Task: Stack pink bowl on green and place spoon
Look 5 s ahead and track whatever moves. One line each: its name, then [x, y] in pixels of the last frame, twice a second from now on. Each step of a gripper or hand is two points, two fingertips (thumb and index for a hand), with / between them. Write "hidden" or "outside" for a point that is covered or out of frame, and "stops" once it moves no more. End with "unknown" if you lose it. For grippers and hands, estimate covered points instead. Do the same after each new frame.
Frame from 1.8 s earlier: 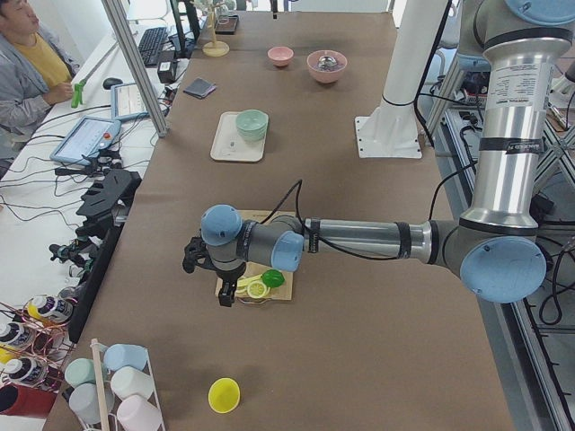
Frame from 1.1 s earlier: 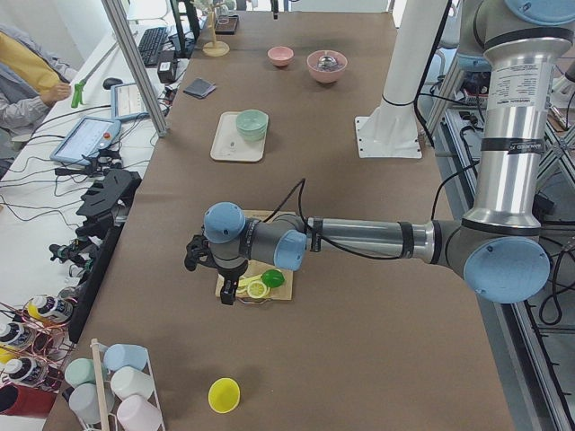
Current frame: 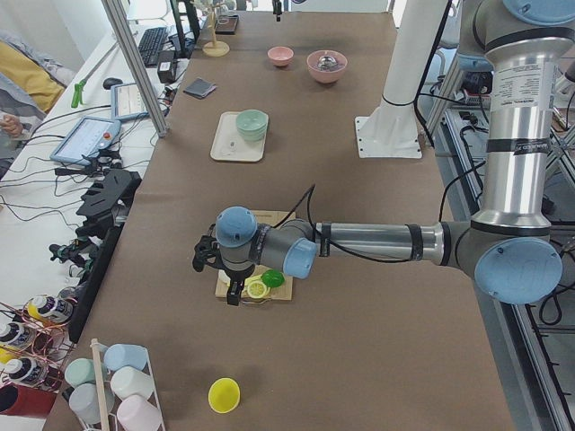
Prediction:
small pink bowl: [280, 56] [280, 56] [280, 56] [280, 56] [280, 56] [277, 57] [271, 62] [260, 77] [252, 90] [252, 100] [252, 107]
hand on the left: [13, 118]/[20, 129] [31, 107]/[38, 116] [45, 101]/[51, 107] [48, 102]/[54, 107] [48, 102]/[54, 107] [48, 102]/[54, 107] [47, 105]/[52, 110] [39, 116]/[40, 124] [34, 124]/[32, 134] stops
robot's left gripper: [237, 299]/[245, 270] [238, 297]/[246, 267] [239, 295]/[247, 266] [239, 295]/[248, 266] [239, 294]/[248, 265] [239, 281]/[247, 254] [235, 275]/[245, 251] [234, 265]/[246, 246] [237, 256]/[248, 239] stops
robot's right gripper: [280, 23]/[277, 16] [280, 26]/[276, 19] [278, 38]/[275, 32] [279, 51]/[277, 45] [278, 54]/[277, 50] [277, 54]/[277, 53] [265, 56]/[265, 56] [257, 71]/[258, 71] [259, 88]/[259, 88] [258, 96]/[259, 96] [257, 100]/[257, 99]

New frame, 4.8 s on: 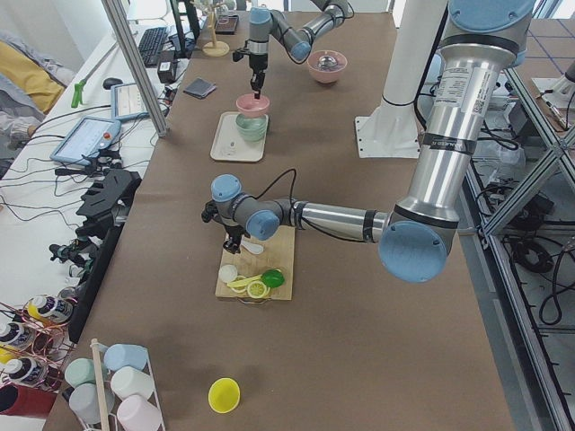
small pink bowl: [252, 106] [251, 110] [250, 113] stops
white spoon: [251, 247] [251, 247] [251, 247] [251, 247] [248, 231] [244, 185] [244, 147] [244, 115] [244, 121] stops
robot's left gripper: [238, 253]/[247, 239] [238, 250]/[248, 237] [239, 249]/[248, 236] [241, 248]/[248, 237] [240, 232]/[241, 231] [242, 184]/[242, 182] [248, 133]/[248, 132] [244, 115]/[244, 114] [240, 123]/[242, 112] [237, 165]/[241, 148] [238, 230]/[248, 211]
robot's right gripper: [257, 98]/[258, 98] [255, 102]/[255, 102] [254, 106]/[254, 105] [254, 108]/[255, 107] [252, 94]/[256, 90] [253, 58]/[257, 56] [265, 43]/[266, 39] [269, 39]/[268, 35] stops

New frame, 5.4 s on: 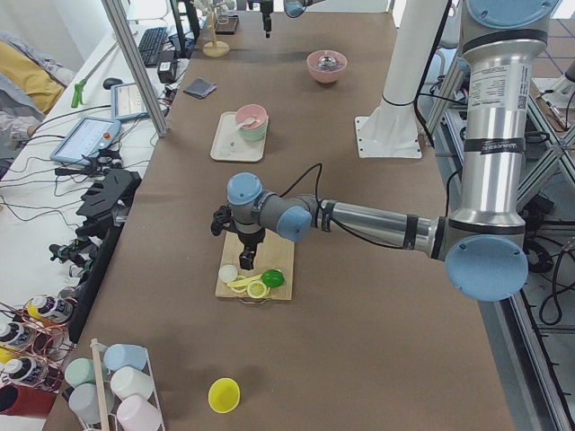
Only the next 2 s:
robot's left gripper: [249, 265]/[258, 241] [257, 281]/[266, 255] [254, 278]/[263, 252] [251, 270]/[261, 245] [249, 267]/[260, 243]

